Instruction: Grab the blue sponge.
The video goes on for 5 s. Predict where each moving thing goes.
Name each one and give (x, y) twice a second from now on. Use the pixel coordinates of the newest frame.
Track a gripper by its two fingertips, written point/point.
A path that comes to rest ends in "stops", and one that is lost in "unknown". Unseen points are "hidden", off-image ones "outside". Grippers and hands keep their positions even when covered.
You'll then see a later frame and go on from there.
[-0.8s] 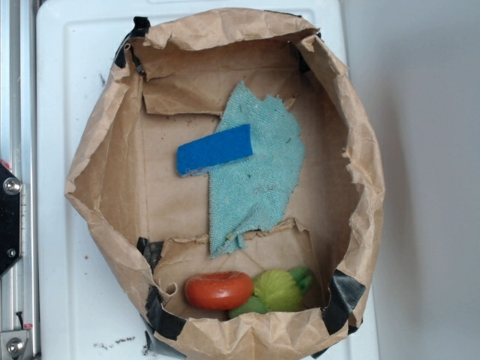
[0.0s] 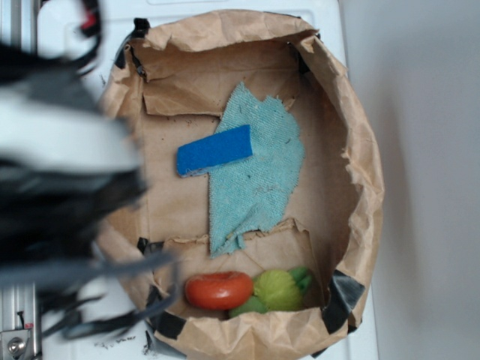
teal cloth: (253, 168) (253, 168) (253, 168) (253, 168) (253, 168) (253, 168) (253, 168) (253, 168) (253, 168) (254, 169) (255, 180)
black robot gripper: outside (218, 220)/(220, 130) (226, 230)/(226, 144) (242, 229)/(240, 152) (253, 223)/(250, 154) (235, 225)/(236, 137) (217, 193)/(221, 109) (232, 183)/(228, 107) (231, 187)/(227, 116) (230, 170)/(225, 130) (227, 165)/(222, 132)

